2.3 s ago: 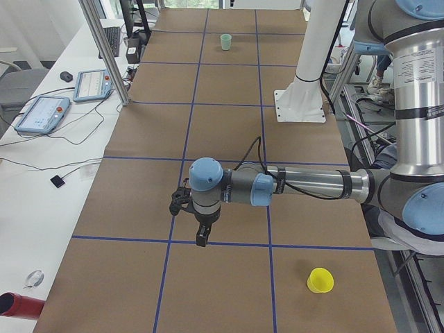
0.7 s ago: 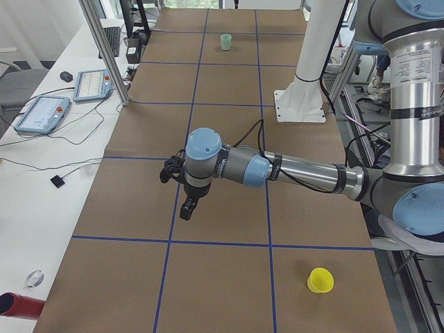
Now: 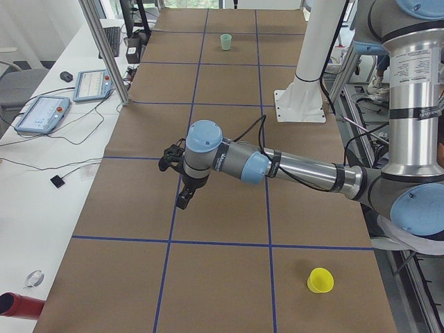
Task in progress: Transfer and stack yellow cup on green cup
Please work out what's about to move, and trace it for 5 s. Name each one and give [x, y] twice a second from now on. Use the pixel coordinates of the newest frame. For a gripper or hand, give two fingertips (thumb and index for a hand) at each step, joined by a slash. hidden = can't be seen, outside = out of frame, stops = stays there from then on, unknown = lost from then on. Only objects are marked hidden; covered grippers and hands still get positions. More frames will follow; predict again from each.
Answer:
human hand on the right: outside outside outside outside outside [441, 155]/[443, 144] [441, 155]/[443, 144] [437, 155]/[438, 145] [428, 155]/[425, 148] [418, 155]/[412, 152] [412, 154]/[404, 152]
robot's left gripper: [184, 206]/[197, 186] [182, 191]/[195, 171] [179, 186]/[187, 165] [177, 183]/[177, 164] [184, 199]/[172, 185] [212, 218]/[189, 212] [247, 229]/[221, 234] [277, 230]/[254, 244] [287, 227]/[269, 244] [290, 242]/[275, 259] [299, 252]/[285, 271]

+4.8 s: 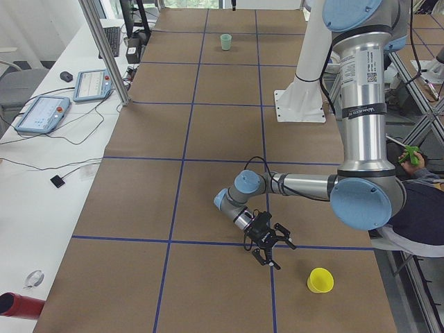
yellow cup: [321, 280] [321, 280] [321, 280] [321, 280] [321, 280] [322, 280] [323, 280] [324, 282] [326, 284] stops
human hand on the right: [412, 155]/[404, 154] [410, 152]/[403, 148] [409, 148]/[403, 142] [407, 144]/[403, 138] [406, 146]/[404, 139] [405, 147]/[405, 140] [404, 148]/[406, 141] [402, 148]/[403, 141] [400, 148]/[400, 140] [399, 148]/[399, 140] outside
robot's left gripper: [295, 250]/[281, 269] [306, 255]/[294, 276] [312, 257]/[300, 278] [317, 267]/[306, 289] [321, 264]/[313, 287] [326, 267]/[319, 291] [329, 272]/[323, 296] [332, 276]/[326, 301] [333, 279]/[328, 298] [339, 273]/[333, 292] [349, 281]/[339, 300]

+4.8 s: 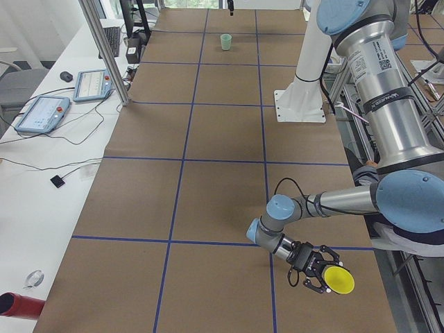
yellow cup: [338, 279] [309, 294] [281, 310] [232, 300] [175, 280] [174, 218] [172, 155] [176, 114] [187, 98] [199, 89] [211, 81]
human hand on the left: outside outside [376, 166]/[370, 162] [376, 167]/[370, 162] [377, 167]/[370, 162] outside outside outside [377, 167]/[370, 162] [382, 167]/[375, 160] [388, 166]/[381, 159]
robot's left gripper: [349, 275]/[340, 293] [341, 296]/[326, 313] [305, 321]/[282, 329] outside/[226, 328] [180, 297]/[167, 281] [143, 222]/[143, 205] [155, 155]/[165, 143] [174, 120]/[188, 112] [183, 107]/[197, 101] [196, 95]/[211, 93] [208, 84]/[222, 83]
robot's right gripper: [232, 17]/[229, 11] [229, 16]/[227, 10] [228, 16]/[226, 10] [228, 16]/[226, 10] [228, 17]/[226, 11] [227, 17]/[225, 11] [227, 17]/[224, 11] [219, 15]/[215, 9] [214, 13]/[209, 8] [205, 13]/[202, 11] [206, 27]/[204, 27]

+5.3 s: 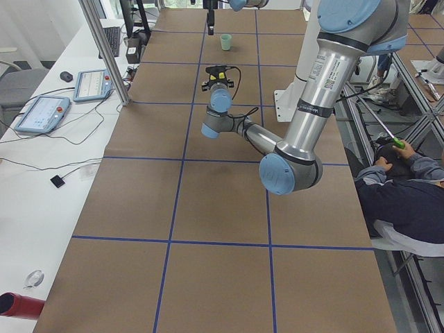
yellow cup: [217, 77] [217, 76] [216, 76] [216, 75] [216, 75] [216, 74] [216, 74] [216, 73] [211, 71] [207, 69] [202, 65]
human hand on the left: [391, 165]/[384, 158] [399, 165]/[391, 157] [406, 164]/[398, 156] [410, 164]/[402, 156] [407, 164]/[399, 157] [397, 161]/[389, 155] [389, 165]/[382, 159] [381, 168]/[375, 162] stops
robot's left gripper: [210, 82]/[223, 80] [209, 80]/[222, 79] [209, 81]/[222, 79] [209, 81]/[222, 80] [210, 80]/[223, 78] [210, 80]/[223, 78] [210, 80]/[223, 78] [210, 79]/[223, 77] [209, 80]/[226, 78] [208, 82]/[225, 80] [199, 90]/[216, 86]
robot's right gripper: [211, 37]/[210, 37] [222, 58]/[221, 57] [219, 67]/[219, 65] [216, 71]/[217, 68] [214, 74]/[215, 71] [214, 76]/[214, 73] [214, 76]/[214, 75] [214, 75]/[214, 75] [214, 74]/[214, 74] [212, 72]/[212, 72] [199, 60]/[199, 60]

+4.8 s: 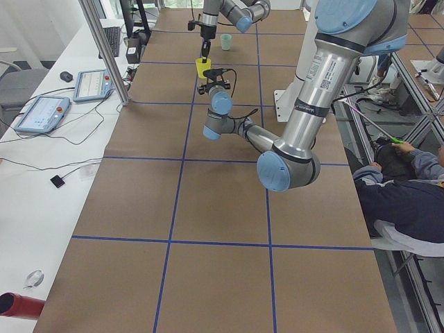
yellow cup: [203, 68] [200, 58] [197, 48] [194, 39] [202, 35] [212, 31] [222, 28] [225, 29] [225, 31] [226, 33] [226, 35]
robot's left gripper: [203, 85]/[221, 82] [186, 112]/[202, 105] [172, 165]/[186, 154] [162, 207]/[175, 190] [159, 247]/[174, 226] [180, 267]/[190, 242] [186, 263]/[195, 238] [190, 260]/[199, 236] stops
robot's right gripper: [204, 65]/[204, 65] [192, 51]/[192, 51] [190, 45]/[190, 45] [193, 36]/[193, 36] [201, 25]/[201, 25] [214, 23]/[214, 23] [222, 24]/[222, 24] [225, 27]/[225, 27] [225, 29]/[225, 28] [225, 30]/[225, 30] [225, 32]/[225, 31]

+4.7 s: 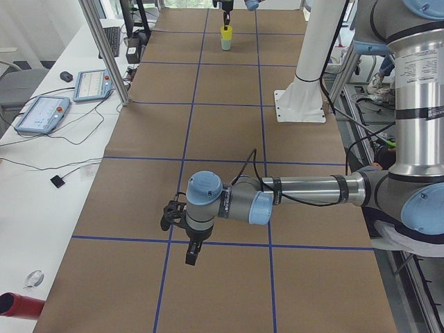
robot's left gripper: [192, 261]/[201, 236] [193, 261]/[202, 237] [199, 263]/[206, 238] [204, 265]/[210, 240] [208, 267]/[213, 241] [211, 268]/[215, 242] [208, 258]/[213, 232] [211, 257]/[215, 231] [213, 260]/[217, 234] stops
robot's right gripper: [225, 31]/[225, 31] [225, 33]/[223, 30] [219, 28]/[218, 23] [220, 11]/[218, 5] [228, 7]/[225, 0] stops

